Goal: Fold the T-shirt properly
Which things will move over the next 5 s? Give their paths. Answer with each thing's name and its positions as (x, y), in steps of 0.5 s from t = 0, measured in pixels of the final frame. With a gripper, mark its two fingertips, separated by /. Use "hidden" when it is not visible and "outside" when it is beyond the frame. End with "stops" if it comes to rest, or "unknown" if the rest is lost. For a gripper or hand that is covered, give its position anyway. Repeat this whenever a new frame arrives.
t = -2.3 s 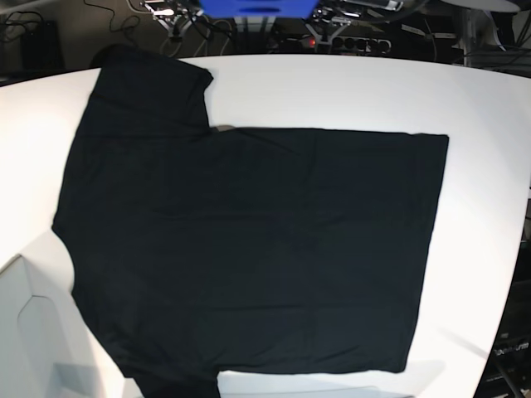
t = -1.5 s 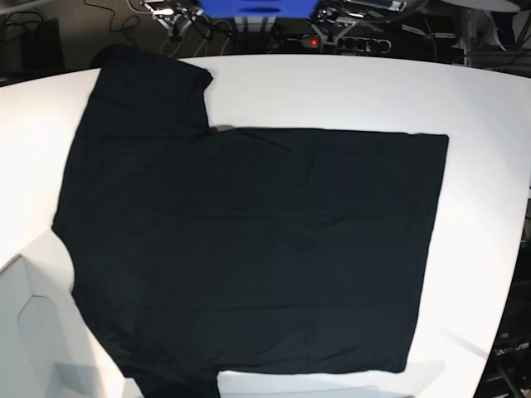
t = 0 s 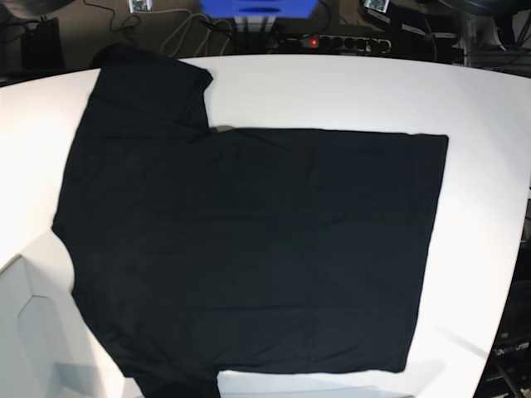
robot's left gripper: (364, 1)/(364, 1) (416, 51)/(390, 47) (456, 114)/(424, 118) (457, 136)/(431, 145) (446, 139)/(420, 146) (433, 141)/(432, 142) (432, 137)/(432, 137) (432, 135)/(431, 135) (432, 135)/(431, 136) (447, 141)/(446, 142) (452, 145)/(451, 145)
robot's right gripper: outside (143, 27)/(141, 27) (162, 65)/(142, 70) (153, 78)/(133, 82) (146, 79)/(126, 83) (142, 82)/(121, 87) (110, 105)/(83, 108) (110, 100)/(84, 102) (98, 101)/(96, 101) (77, 122)/(75, 123) (93, 132)/(90, 133)

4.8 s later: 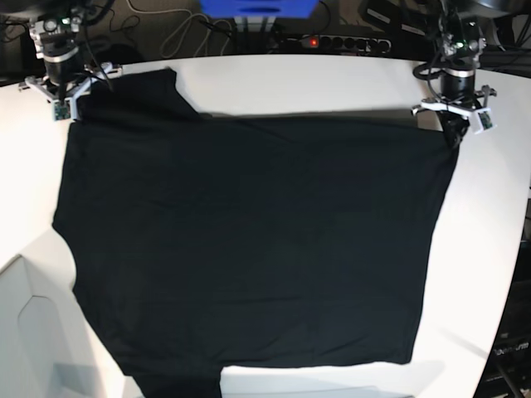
black T-shirt: (234, 233) (239, 253) (245, 274) (246, 278) (247, 282) (247, 283) (247, 283) (247, 283) (247, 283) (247, 282) (242, 273)
robot's left gripper: (451, 142)/(450, 142) (454, 161)/(453, 161) (458, 207)/(458, 207) (455, 232)/(455, 232) (453, 239)/(452, 239) (452, 245)/(451, 245) (464, 246)/(437, 261) (452, 205)/(428, 220) (432, 219)/(425, 223) (428, 220)/(427, 221) (428, 213)/(427, 214)
robot's right gripper: (83, 117)/(80, 118) (100, 159)/(97, 159) (74, 229)/(72, 229) (80, 268)/(78, 269) (94, 285)/(92, 285) (103, 286)/(101, 286) (112, 281)/(90, 286) (113, 261)/(91, 266) (79, 247)/(58, 249) (76, 217)/(56, 216) (65, 203)/(61, 203)

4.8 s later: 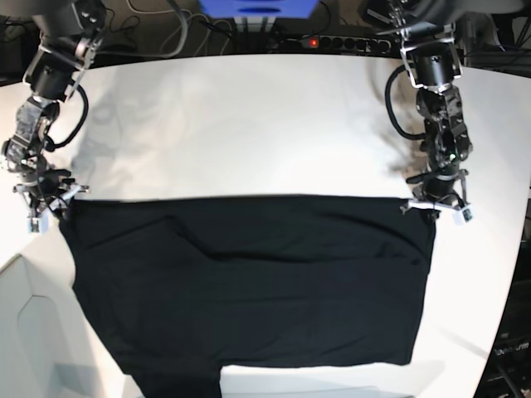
black T-shirt: (246, 282) (236, 260) (239, 245) (241, 268) (240, 229) (238, 220) (238, 229) (239, 202) (239, 183) stops
robot's left gripper: (428, 219)/(427, 220) (431, 192)/(430, 192) (453, 187)/(452, 188) (468, 218)/(467, 219) (453, 157)/(452, 158) (456, 154)/(454, 155) (468, 158)/(466, 159) (449, 112)/(448, 113) (447, 100)/(446, 101) (452, 96)/(449, 98) (478, 108)/(451, 125)
robot's right gripper: (73, 211)/(64, 211) (57, 183)/(54, 183) (44, 189)/(40, 190) (31, 237)/(27, 237) (41, 165)/(38, 166) (28, 170)/(24, 171) (18, 165)/(14, 166) (39, 121)/(35, 122) (44, 105)/(40, 105) (46, 104)/(34, 106) (39, 149)/(20, 152)

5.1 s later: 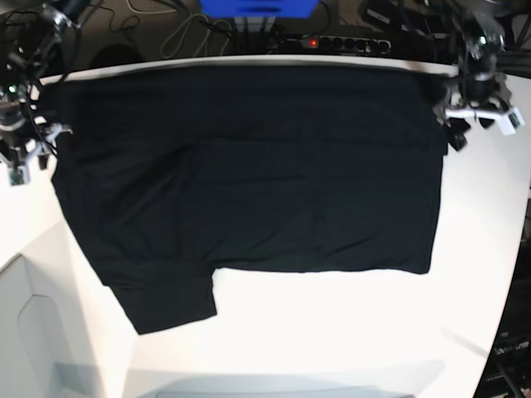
black T-shirt: (240, 179) (240, 179) (240, 179) (240, 179) (239, 179) (239, 178) (239, 176) (240, 161) (236, 144) stops
robot's left gripper: (484, 131)/(458, 149) (484, 231)/(455, 248) (457, 255)/(429, 267) (439, 256)/(410, 265) (424, 260)/(404, 264) (407, 265)/(406, 265) (411, 261)/(410, 262) (437, 248)/(435, 249) (439, 184)/(437, 185) (450, 170)/(432, 178) (462, 181)/(444, 191)
robot's right gripper: (46, 167)/(26, 170) (91, 278)/(71, 279) (105, 276)/(85, 274) (107, 265)/(87, 262) (103, 261)/(94, 260) (99, 261)/(97, 261) (92, 277)/(90, 277) (69, 248)/(67, 248) (69, 207)/(67, 207) (77, 194)/(63, 195) (81, 202)/(61, 205)

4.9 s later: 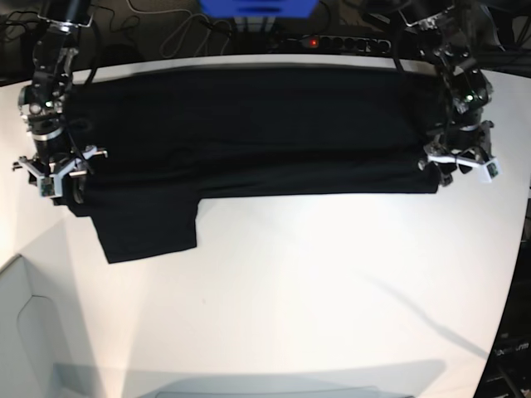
black T-shirt: (236, 141) (236, 141) (236, 141) (238, 144) (239, 146) (239, 148) (239, 149) (241, 148) (246, 138) (241, 133) (240, 130)
robot's left gripper: (462, 175)/(443, 185) (448, 179)/(431, 188) (441, 185)/(440, 186) (452, 204)/(451, 204) (453, 204)/(452, 204) (453, 204)/(452, 204) (453, 204)/(452, 204) (453, 202)/(452, 202) (456, 195)/(455, 196) (451, 167)/(450, 167) (456, 160)/(455, 161)
robot's right gripper: (82, 201)/(62, 204) (81, 197)/(62, 200) (73, 212)/(54, 214) (93, 251)/(68, 257) (106, 226)/(84, 230) (117, 228)/(95, 231) (107, 231)/(105, 232) (91, 243)/(90, 243) (73, 206)/(71, 206) (71, 157)/(69, 158) (77, 133)/(75, 133)

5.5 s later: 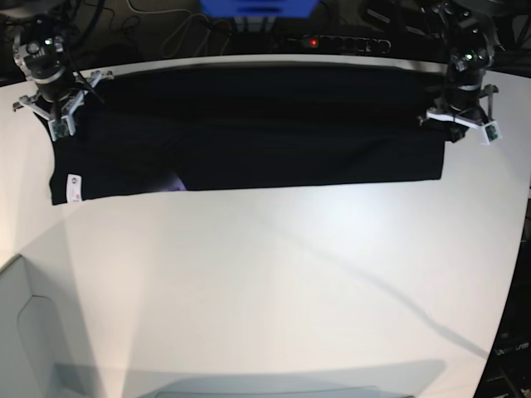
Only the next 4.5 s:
black T-shirt: (240, 129) (239, 127) (239, 127) (239, 127) (239, 127) (250, 127) (236, 130) (219, 132) (208, 133) (201, 133)
robot's left gripper: (456, 139)/(455, 139) (448, 123)/(447, 124) (465, 128)/(443, 138) (461, 121)/(437, 132) (442, 126)/(419, 135) (439, 129)/(437, 130) (410, 149)/(408, 150) (301, 151)/(298, 151) (239, 150)/(236, 148) (226, 150)/(217, 146)
robot's right gripper: (78, 123)/(76, 123) (82, 115)/(78, 117) (83, 120)/(61, 125) (113, 117)/(90, 124) (112, 118)/(90, 125) (115, 115)/(93, 121) (115, 117)/(94, 123) (115, 119)/(93, 125) (114, 122)/(93, 128) (114, 125)/(93, 131)

